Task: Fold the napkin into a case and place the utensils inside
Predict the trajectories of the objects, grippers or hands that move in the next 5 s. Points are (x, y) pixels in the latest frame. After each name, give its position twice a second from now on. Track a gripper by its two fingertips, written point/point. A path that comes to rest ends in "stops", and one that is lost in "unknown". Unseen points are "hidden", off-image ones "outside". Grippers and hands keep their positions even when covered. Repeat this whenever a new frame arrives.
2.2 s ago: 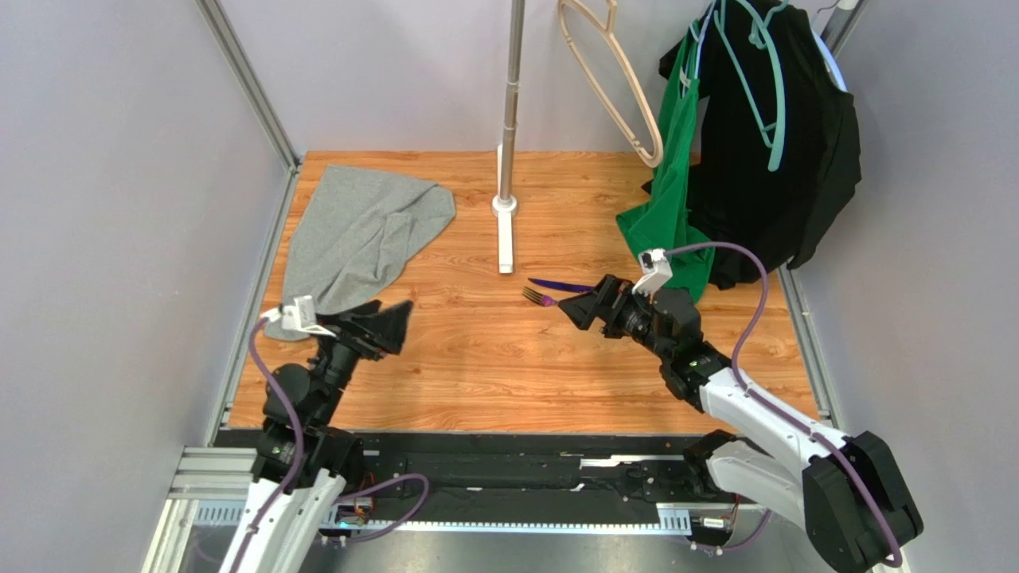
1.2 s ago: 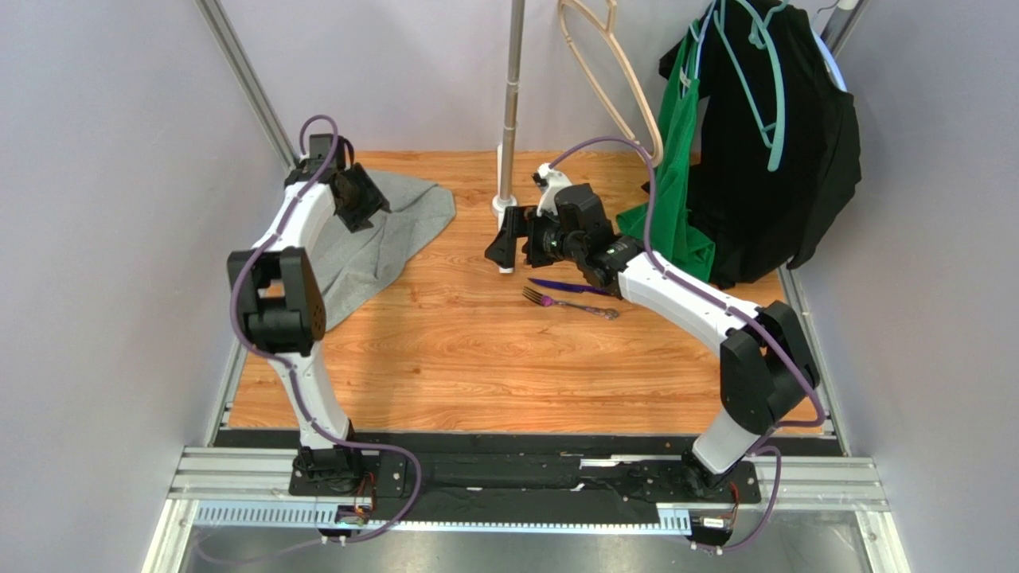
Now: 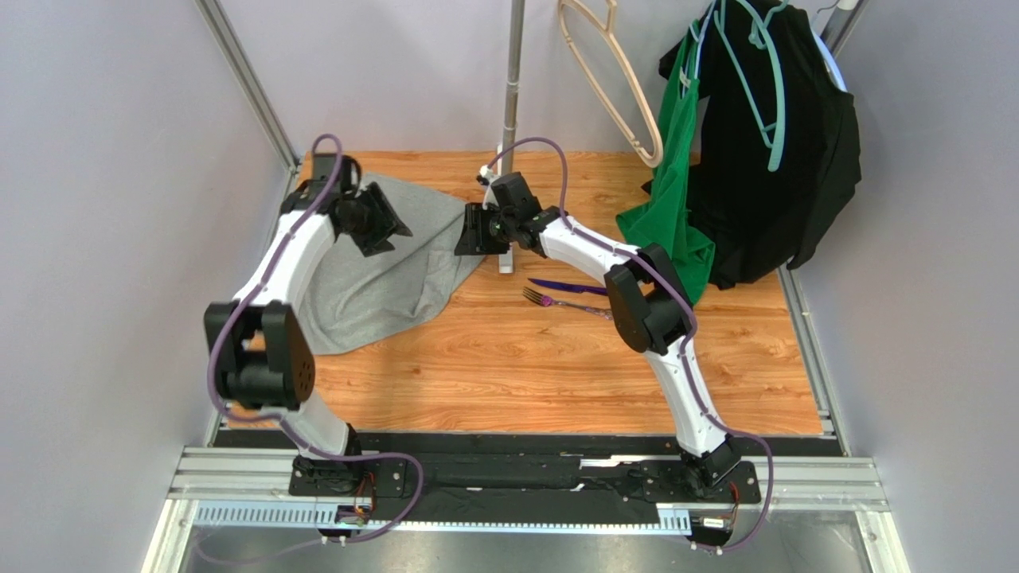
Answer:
gray cloth napkin: (379, 264) (382, 267) (382, 267) (388, 264) (408, 261) (408, 261) (407, 261) (402, 273) (388, 307) (377, 346) (391, 343)
robot's left gripper: (391, 246)/(408, 233) (332, 299)/(344, 281) (329, 305)/(341, 288) (331, 319)/(341, 304) (329, 350)/(332, 344) (328, 367)/(336, 351) (334, 359)/(337, 353) (290, 297)/(290, 297) (163, 239)/(163, 239) (158, 263)/(158, 263) (255, 228)/(255, 228)
robot's right gripper: (458, 252)/(473, 252) (451, 259)/(465, 260) (444, 257)/(450, 257) (493, 242)/(493, 242) (505, 235)/(505, 235) (499, 234)/(499, 234) (498, 235)/(498, 235) (481, 238)/(482, 238) (541, 203)/(541, 203) (530, 235)/(531, 235) (486, 203)/(486, 203)

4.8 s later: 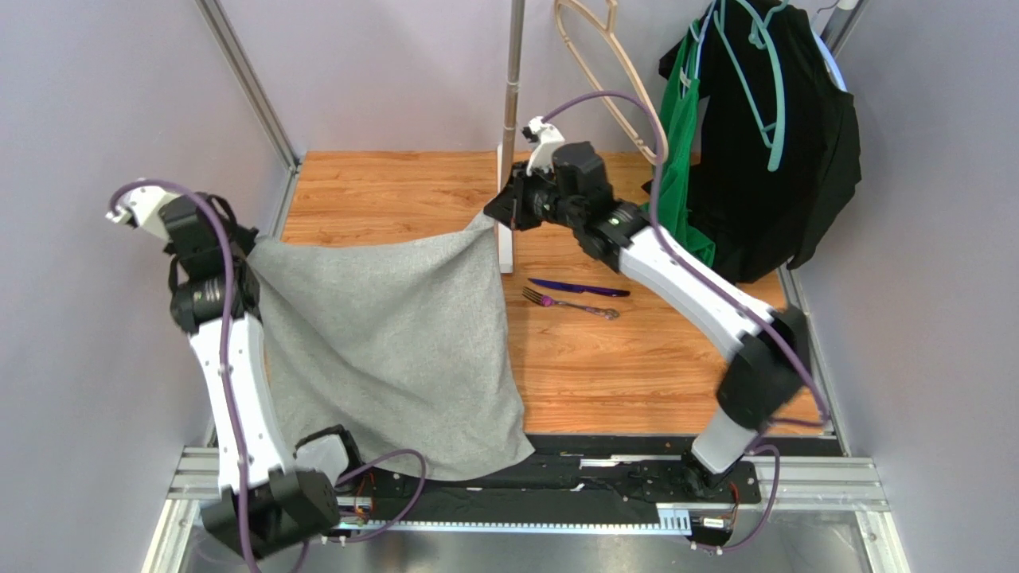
gray cloth napkin: (390, 350) (393, 328) (395, 318) (395, 318) (390, 315) (372, 306) (369, 304) (374, 297) stops
robot's left gripper: (228, 230)/(228, 230) (268, 223)/(275, 214) (286, 238)/(294, 229) (340, 285)/(346, 277) (325, 272)/(331, 264) (309, 259)/(315, 250) (328, 261)/(336, 251) (383, 285)/(391, 276) (424, 269)/(429, 264) (416, 262)/(421, 257) (414, 268)/(420, 263)
robot's right gripper: (488, 209)/(489, 209) (465, 192)/(481, 192) (471, 211)/(501, 207) (442, 273)/(453, 269) (427, 258)/(438, 256) (426, 242)/(439, 244) (435, 244)/(451, 242) (445, 231)/(459, 232) (455, 222)/(472, 223) (477, 239)/(477, 239) (506, 244)/(506, 244)

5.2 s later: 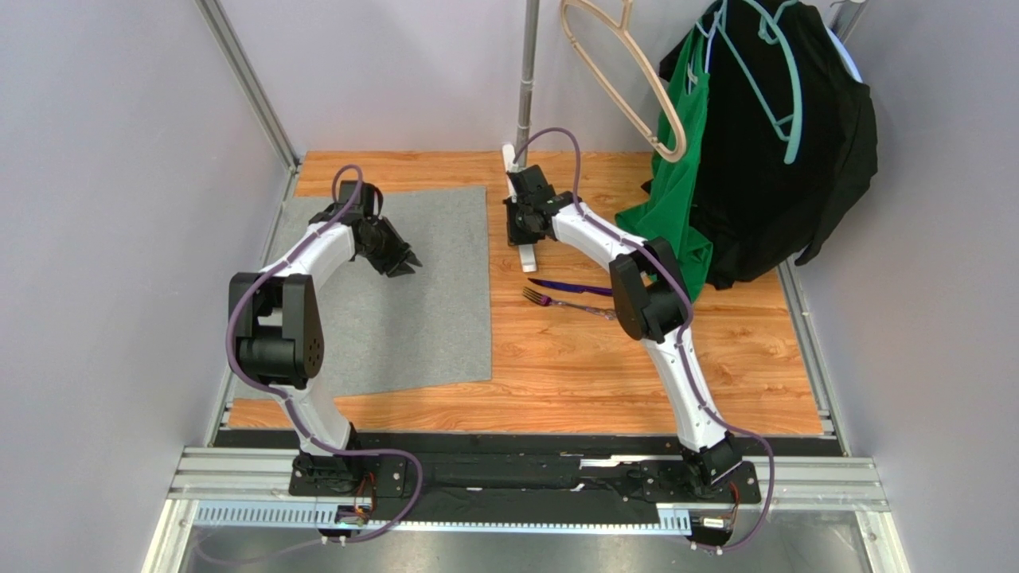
gray cloth napkin: (374, 296) (382, 293) (398, 290) (408, 290) (406, 290) (395, 297) stops
robot's left gripper: (414, 269)/(419, 264) (421, 278)/(425, 274) (464, 271)/(467, 267) (383, 291)/(395, 278) (374, 292)/(380, 285) (350, 308)/(357, 296) (312, 321)/(325, 303) (316, 340)/(331, 319) (317, 342)/(333, 321) (312, 349)/(327, 328) (315, 351)/(332, 328)
robot's right gripper: (516, 242)/(516, 242) (516, 246)/(517, 246) (513, 212)/(518, 212) (507, 305)/(529, 301) (510, 314)/(537, 309) (514, 327)/(546, 321) (516, 348)/(543, 351) (515, 364)/(535, 370) (514, 371)/(530, 376) (510, 372)/(524, 377) (516, 368)/(516, 368)

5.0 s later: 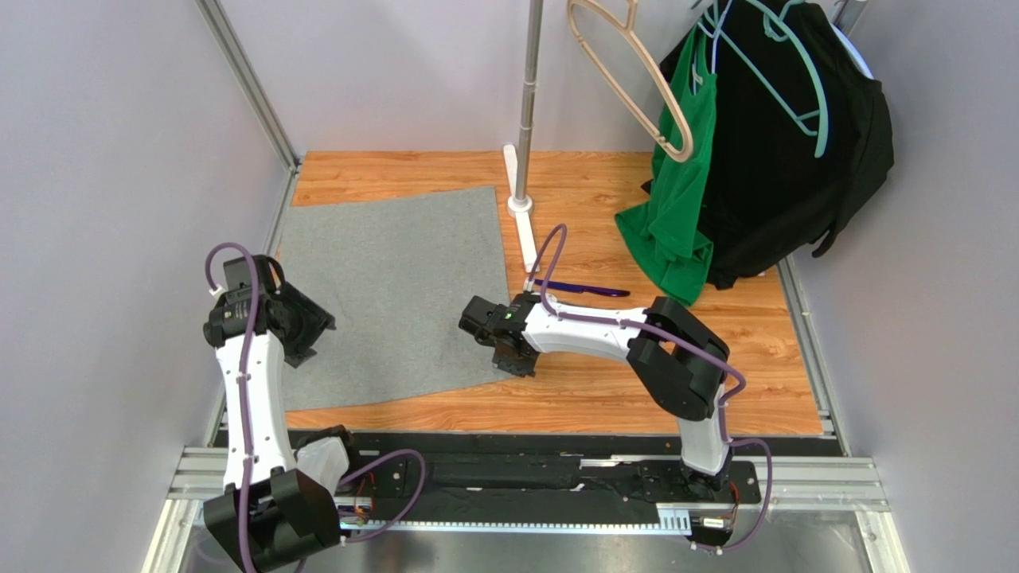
gray cloth napkin: (392, 299) (390, 292) (388, 277) (388, 278) (388, 280) (388, 280) (388, 280) (388, 280) (388, 279) (379, 272) (368, 276)
robot's left gripper: (313, 350)/(331, 327) (317, 369)/(328, 345) (327, 402)/(332, 377) (290, 393)/(294, 357) (293, 414)/(292, 391) (272, 410)/(273, 395) (267, 410)/(269, 390) (273, 410)/(274, 399) (272, 390)/(272, 390) (242, 341)/(242, 341) (191, 258)/(191, 258)
robot's right gripper: (517, 370)/(517, 370) (498, 321)/(498, 321) (491, 258)/(491, 258) (488, 262)/(488, 262) (485, 264)/(485, 264) (486, 263)/(486, 263) (485, 263)/(485, 263) (485, 264)/(485, 264) (484, 264)/(484, 264) (488, 259)/(488, 259) (508, 213)/(508, 213)

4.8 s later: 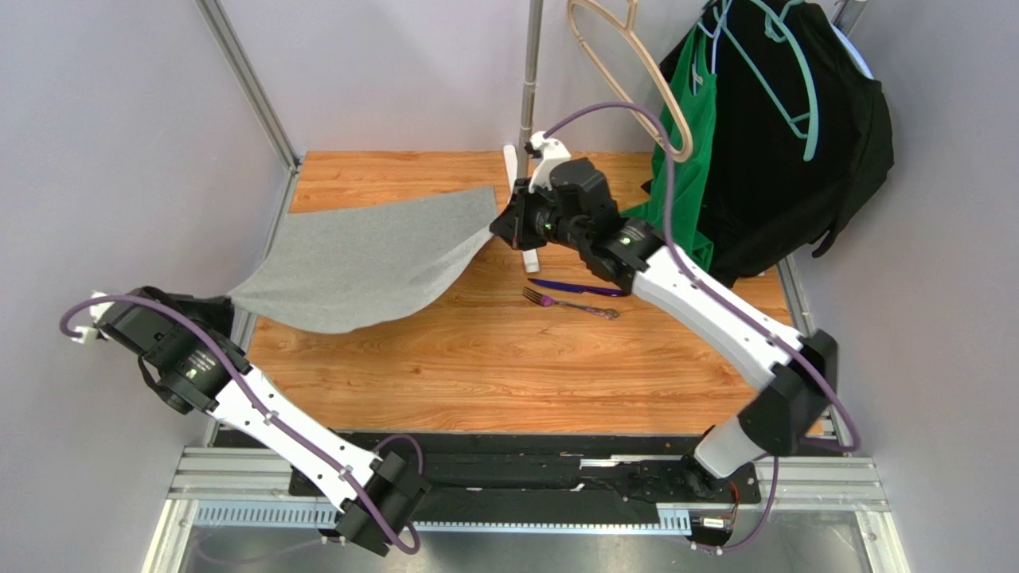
gray cloth napkin: (368, 261) (369, 299) (398, 313) (409, 301) (412, 286) (414, 305) (416, 308) stops
robot's left gripper: (222, 298)/(222, 298) (151, 225)/(151, 225) (162, 221)/(162, 221) (264, 207)/(264, 207) (274, 210)/(274, 210) (291, 276)/(291, 276) (301, 327)/(301, 327) (303, 346)/(303, 346) (301, 352)/(301, 352) (300, 358)/(300, 358) (297, 362)/(297, 362)
robot's right gripper: (493, 228)/(493, 228) (565, 201)/(565, 201) (537, 165)/(537, 165) (509, 169)/(509, 169) (502, 173)/(502, 173) (511, 232)/(511, 232) (521, 272)/(521, 272) (535, 295)/(535, 295) (543, 313)/(543, 313) (542, 320)/(542, 320) (543, 325)/(543, 325)

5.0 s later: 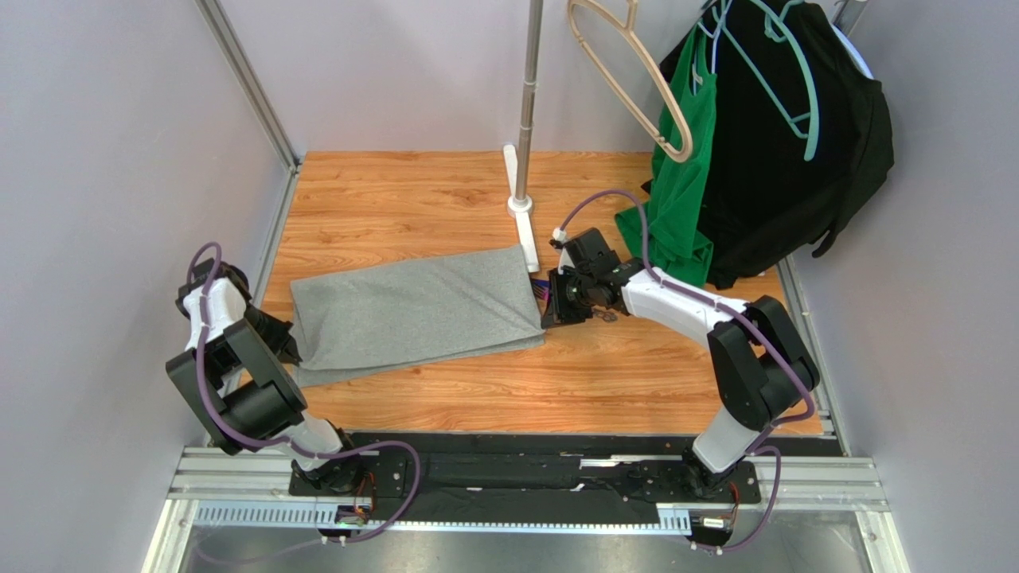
robot's left gripper: (297, 362)/(297, 362) (312, 373)/(312, 373) (304, 375)/(304, 375) (301, 377)/(301, 377) (301, 379)/(301, 379) (294, 374)/(295, 372) (299, 348)/(300, 346) (346, 325)/(346, 325) (310, 334)/(310, 334) (307, 316)/(307, 316) (321, 314)/(321, 314)
robot's right gripper: (544, 325)/(544, 325) (545, 329)/(545, 329) (546, 329)/(546, 329) (545, 331)/(545, 331) (546, 337)/(546, 337) (539, 334)/(552, 333) (504, 317)/(522, 314) (467, 325)/(473, 323) (438, 340)/(445, 338) (457, 277)/(475, 274) (468, 271)/(470, 271)

